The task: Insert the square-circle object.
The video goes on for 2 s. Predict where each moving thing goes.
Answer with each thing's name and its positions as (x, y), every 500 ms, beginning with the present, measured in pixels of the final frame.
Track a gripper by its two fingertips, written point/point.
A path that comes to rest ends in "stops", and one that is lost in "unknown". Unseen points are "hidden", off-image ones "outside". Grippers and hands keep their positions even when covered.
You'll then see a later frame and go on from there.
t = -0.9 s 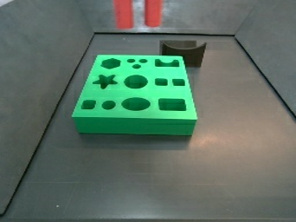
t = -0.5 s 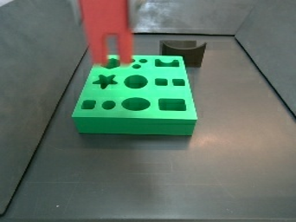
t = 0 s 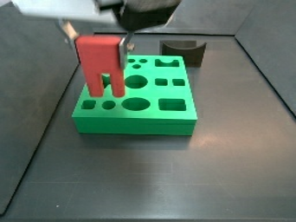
red square-circle peg: (101, 65) (92, 78) (91, 81) (90, 84) (91, 92)
robot gripper: (79, 63)/(123, 69) (70, 77)/(111, 81) (70, 79)/(111, 84) (69, 82)/(109, 87) (71, 89)/(109, 95)

